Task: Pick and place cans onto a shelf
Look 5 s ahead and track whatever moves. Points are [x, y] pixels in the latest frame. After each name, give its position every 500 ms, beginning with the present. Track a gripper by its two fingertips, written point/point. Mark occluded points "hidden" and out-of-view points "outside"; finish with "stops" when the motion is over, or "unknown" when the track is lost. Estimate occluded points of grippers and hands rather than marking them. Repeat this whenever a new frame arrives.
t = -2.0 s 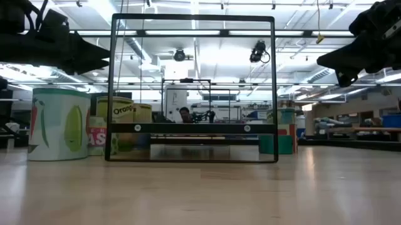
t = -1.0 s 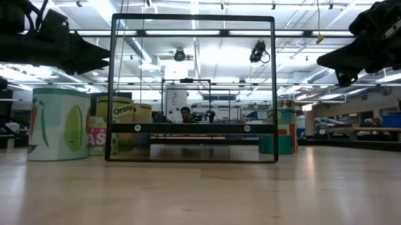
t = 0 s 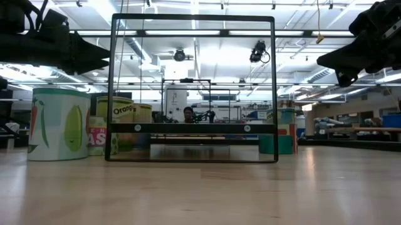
robot's left gripper: [108, 64]/[112, 56] [108, 65]/[112, 56] [108, 64]/[112, 56] [107, 50]/[110, 38] [104, 38]/[105, 18] [99, 44]/[106, 26] [99, 47]/[107, 31] [100, 35]/[107, 23] [105, 37]/[107, 23] stops
robot's right gripper: [316, 63]/[316, 63] [316, 63]/[316, 63] [316, 63]/[316, 63] [310, 48]/[310, 48] [303, 41]/[303, 41] [301, 44]/[301, 44] [296, 48]/[296, 48] [274, 67]/[274, 67] [264, 85]/[270, 89] [267, 93]/[267, 92] [275, 108]/[261, 103]

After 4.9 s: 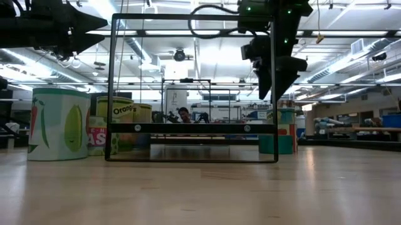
yellow and teal carrots can: [281, 129] [281, 129] [288, 129] [288, 129] [285, 128] [266, 113] [237, 100] [223, 100] [220, 103] [217, 107] [217, 107]
robot's right gripper: [272, 104]/[261, 100] [282, 116]/[261, 109] [293, 119]/[270, 114] [299, 119]/[274, 116] [297, 119]/[274, 116] [280, 110]/[259, 105] [243, 85]/[228, 77] [231, 96]/[213, 86] [232, 98]/[211, 86] [225, 95]/[205, 82] [215, 90]/[199, 76]

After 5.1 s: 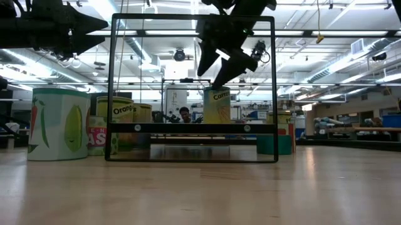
robot's right gripper: [212, 89]/[199, 76] [198, 83]/[209, 84] [202, 87]/[215, 89] [208, 95]/[222, 97] [211, 97]/[218, 99] [218, 98]/[213, 99] [220, 100]/[213, 99] [225, 103]/[217, 97] [230, 104]/[222, 93] [220, 100]/[214, 91] [214, 98]/[212, 86]

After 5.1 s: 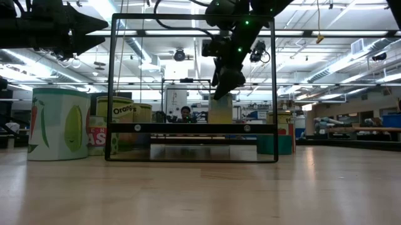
blue and yellow can: [279, 129] [279, 129] [279, 129] [279, 129] [279, 129] [279, 129] [280, 129] [273, 116] [249, 79] [221, 61] [203, 80]
robot's right gripper: [215, 98]/[213, 86] [212, 96]/[211, 84] [238, 81]/[241, 77] [255, 105]/[265, 103] [259, 108]/[273, 107] [267, 120]/[279, 118] [274, 126]/[285, 124] [271, 118]/[280, 117] [248, 67]/[256, 68] [213, 44]/[220, 50] [180, 66]/[185, 70]

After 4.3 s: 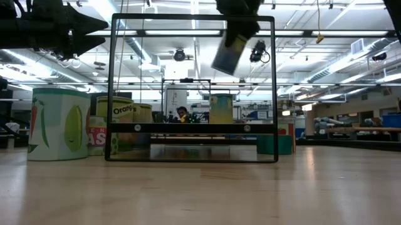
blue and yellow can: [229, 54] [210, 73] [192, 92] [181, 104] [184, 108] stops
robot's left gripper: [105, 40]/[108, 26] [105, 41]/[108, 27] [105, 42]/[109, 29] [105, 42]/[109, 29] [105, 42]/[109, 29] [105, 43]/[109, 30] [105, 43]/[109, 30] [106, 46]/[110, 33] stops
robot's right gripper: [226, 47]/[234, 52] [190, 51]/[196, 56] [180, 89]/[184, 89] [181, 99]/[184, 99] [182, 100]/[185, 99] [191, 102]/[189, 94] [190, 92]/[190, 84] [210, 82]/[213, 79] [229, 89]/[231, 85] [249, 103]/[254, 99] [242, 114]/[247, 111]

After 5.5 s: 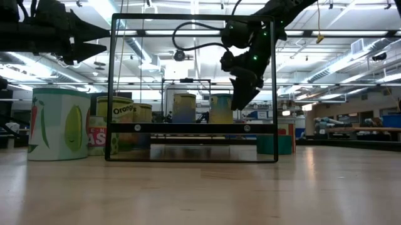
robot's right gripper: [232, 110]/[239, 110] [232, 110]/[238, 110] [228, 108]/[235, 109] [227, 107]/[233, 108] [220, 103]/[227, 106] [222, 104]/[229, 106] [224, 100]/[229, 102] [202, 78]/[205, 81] [191, 65]/[194, 74] [187, 59]/[190, 67] [162, 52]/[166, 58]

